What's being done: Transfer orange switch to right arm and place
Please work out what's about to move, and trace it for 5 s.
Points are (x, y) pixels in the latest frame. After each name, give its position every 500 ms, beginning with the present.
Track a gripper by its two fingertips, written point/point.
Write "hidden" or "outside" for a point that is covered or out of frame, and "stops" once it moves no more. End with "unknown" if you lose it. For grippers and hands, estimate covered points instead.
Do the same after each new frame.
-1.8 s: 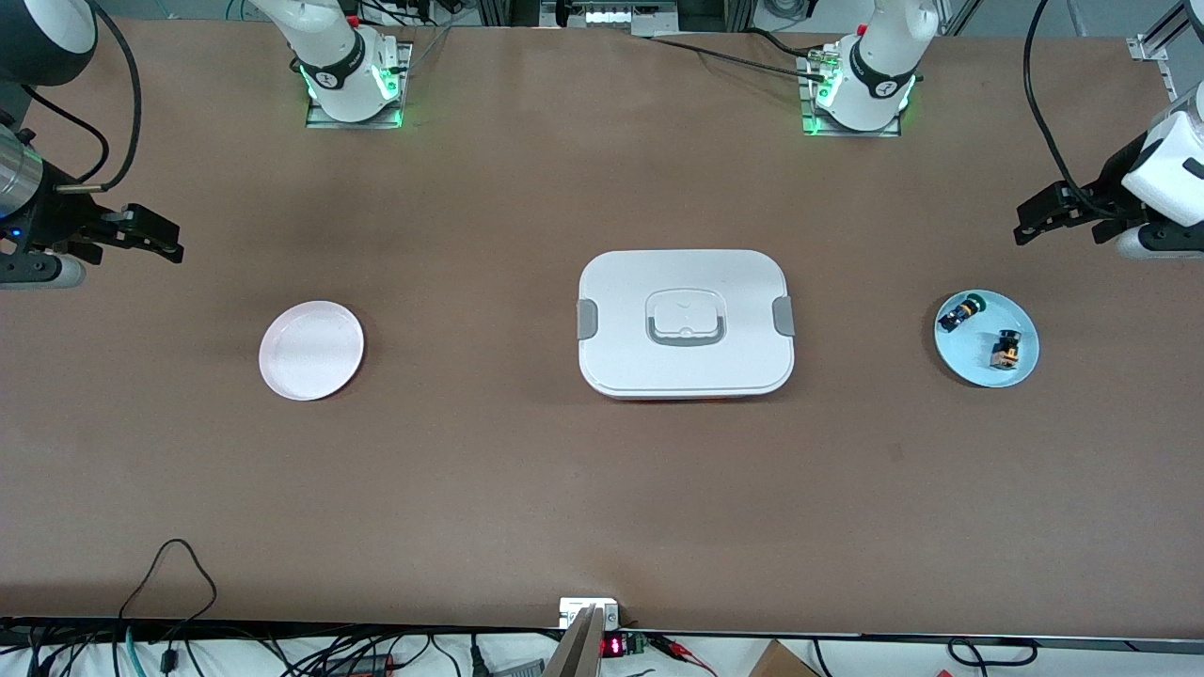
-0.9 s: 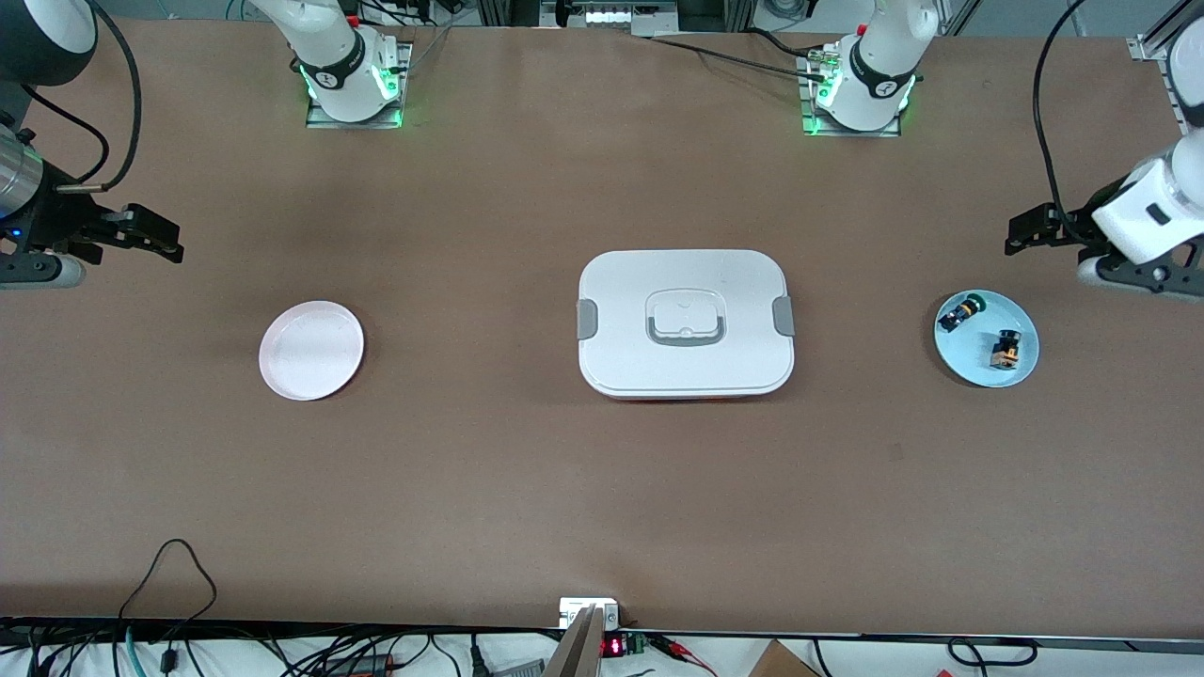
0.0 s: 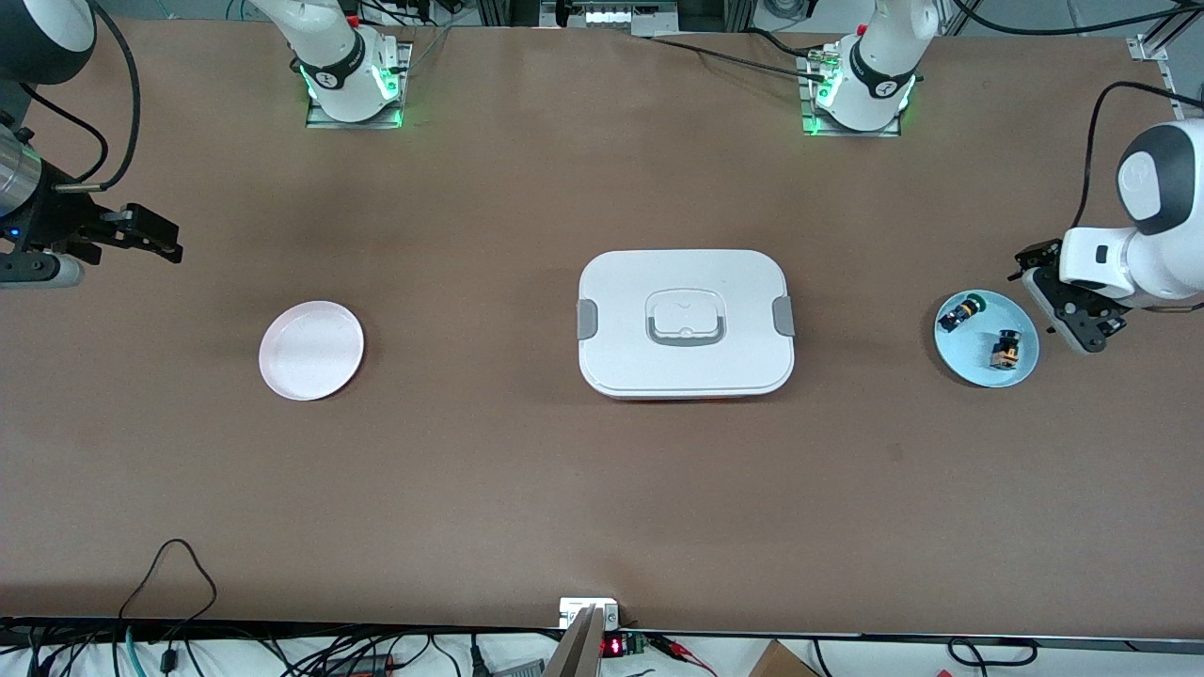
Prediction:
orange and black switch: (1006, 350) (1006, 350) (1006, 350) (1006, 350) (1006, 350) (979, 352) (889, 346) (753, 319) (635, 291) (544, 275) (532, 281)
robot's left gripper: (1014, 279)/(1050, 327) (1027, 309)/(1032, 361) (1018, 322)/(1010, 368) (1016, 323)/(1008, 369) (1009, 329)/(1003, 367) (1000, 340)/(999, 374) (888, 336)/(890, 374) (755, 301)/(755, 346) (628, 254)/(626, 307) (537, 248)/(543, 304) (514, 259)/(523, 313)
robot's right gripper: (100, 258)/(175, 257) (101, 258)/(176, 257) (102, 259)/(176, 258) (102, 259)/(176, 257) (103, 259)/(177, 258) (114, 263)/(187, 260) (130, 265)/(201, 261) (204, 282)/(261, 273) (334, 274)/(359, 262) (422, 270)/(425, 260) (485, 267)/(486, 260)

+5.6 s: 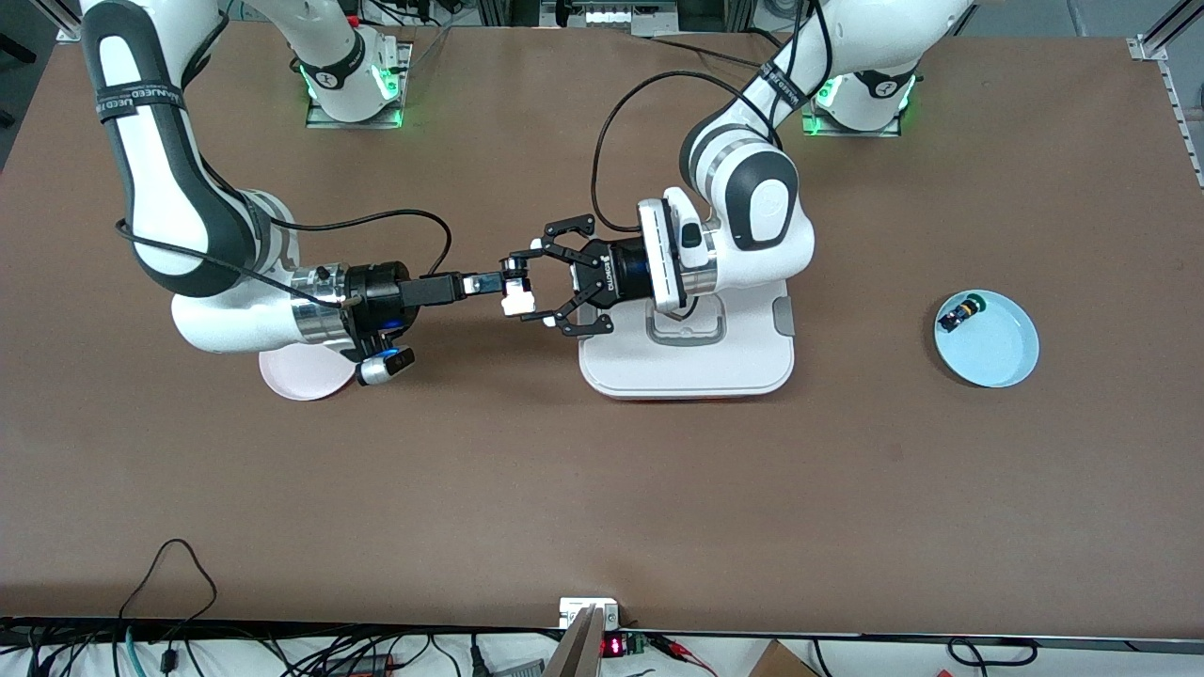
orange and black switch: (517, 288) (517, 288) (517, 288) (517, 288) (512, 290) (489, 300) (444, 304) (400, 306) (357, 321) (314, 336) (312, 342)
robot's left gripper: (510, 261)/(520, 316) (510, 261)/(520, 316) (510, 261)/(519, 316) (509, 262)/(519, 316) (517, 260)/(531, 329) (634, 331)/(660, 406) (793, 399)/(829, 463) (927, 374)/(963, 434) (1025, 318)/(1077, 370) (1059, 285)/(1124, 328) (1052, 283)/(1121, 312)
robot's right gripper: (511, 278)/(505, 280) (515, 290)/(503, 295) (534, 285)/(528, 285) (536, 286)/(533, 285) (532, 289)/(529, 288) (514, 299)/(511, 296) (458, 310)/(461, 305) (395, 300)/(404, 287) (314, 329)/(321, 311) (297, 350)/(300, 332) (310, 358)/(312, 340)

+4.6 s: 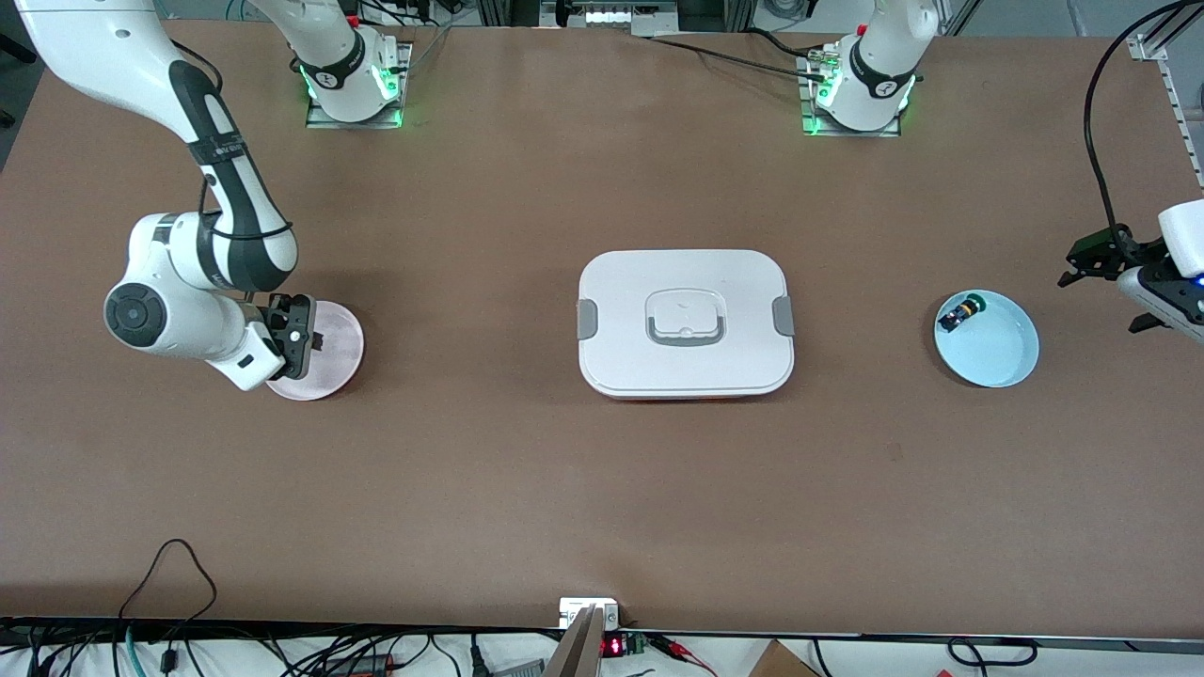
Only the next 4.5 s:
robot's left gripper: (1063, 282)/(1128, 325) (1052, 286)/(1123, 308) (1073, 259)/(1152, 256) (1062, 255)/(1138, 248) (1048, 255)/(1123, 248) stops
robot's right gripper: (300, 352)/(302, 334) (311, 358)/(313, 340) (311, 362)/(315, 334) (283, 383)/(304, 333) (269, 342)/(316, 311) (208, 290)/(272, 277) (98, 264)/(172, 268) (116, 256)/(187, 258) (102, 245)/(175, 247) (97, 245)/(171, 247)

